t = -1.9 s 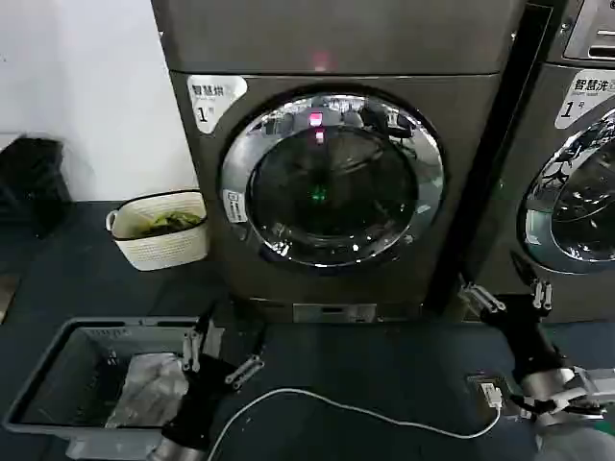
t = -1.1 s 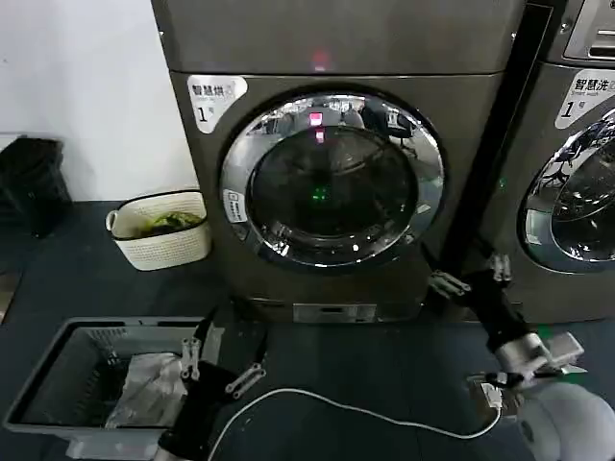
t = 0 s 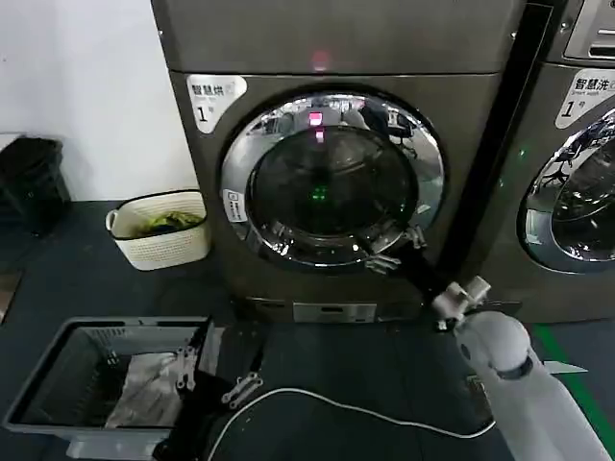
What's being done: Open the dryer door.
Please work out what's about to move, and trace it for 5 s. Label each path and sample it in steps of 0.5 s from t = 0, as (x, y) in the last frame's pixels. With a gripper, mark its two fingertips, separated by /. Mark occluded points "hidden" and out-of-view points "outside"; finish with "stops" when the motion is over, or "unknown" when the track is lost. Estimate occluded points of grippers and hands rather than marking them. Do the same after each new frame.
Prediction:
round chrome-rimmed dryer door: (332, 181) (332, 181) (332, 181) (332, 181) (332, 181) (332, 181) (332, 181) (332, 182) (330, 188) (335, 202) (343, 222)
robot's left gripper: (230, 323)/(275, 344) (229, 324)/(275, 344) (222, 323)/(267, 343) (221, 325)/(266, 344) (216, 327)/(261, 346) (210, 329)/(256, 348) (209, 334)/(256, 353) (208, 336)/(254, 354) (199, 335)/(246, 352) (149, 325)/(199, 337) (139, 313)/(188, 325)
robot's right gripper: (355, 238)/(384, 217) (322, 236)/(349, 213) (292, 226)/(318, 202) (273, 223)/(298, 199) (258, 221)/(283, 197) (244, 219)/(269, 196) (239, 216)/(263, 194) (228, 223)/(250, 198) (224, 239)/(243, 211) (234, 274)/(246, 238) (269, 330)/(265, 282)

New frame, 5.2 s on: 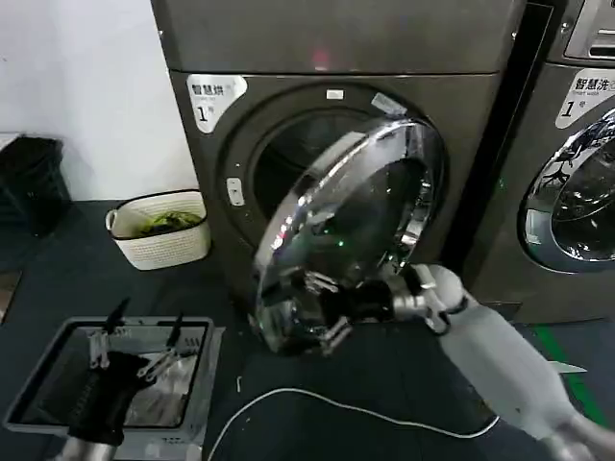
round chrome-rimmed dryer door: (347, 230) (364, 247) (377, 256) (382, 258) (445, 272) (507, 286) (527, 279) (536, 265) (541, 257) stops
robot's left gripper: (143, 306)/(191, 319) (178, 290)/(220, 308) (235, 272)/(271, 297) (317, 271)/(348, 304) (377, 268)/(407, 305) (435, 260)/(464, 300) (486, 258)/(514, 300) (497, 252)/(522, 292) (482, 257)/(504, 294) (512, 274)/(540, 317) (431, 296)/(452, 345)
robot's right gripper: (292, 355)/(283, 303) (358, 366)/(351, 309) (441, 303)/(466, 259) outside outside outside stops

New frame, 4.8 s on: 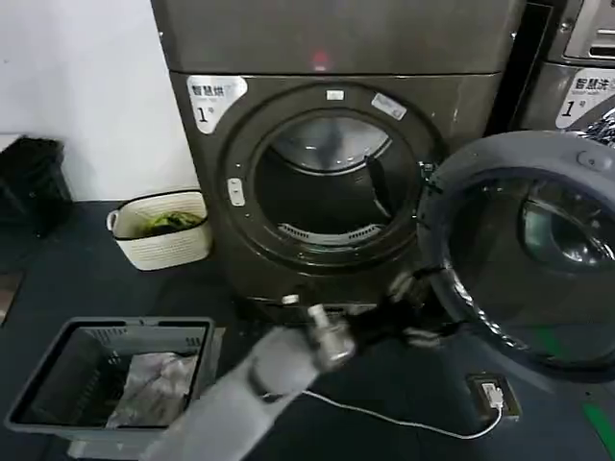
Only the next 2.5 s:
robot's left gripper: (483, 280)/(511, 328) (345, 315)/(356, 362) (226, 363)/(207, 389) (155, 374)/(121, 379) (144, 375)/(108, 379) (138, 380)/(102, 385)

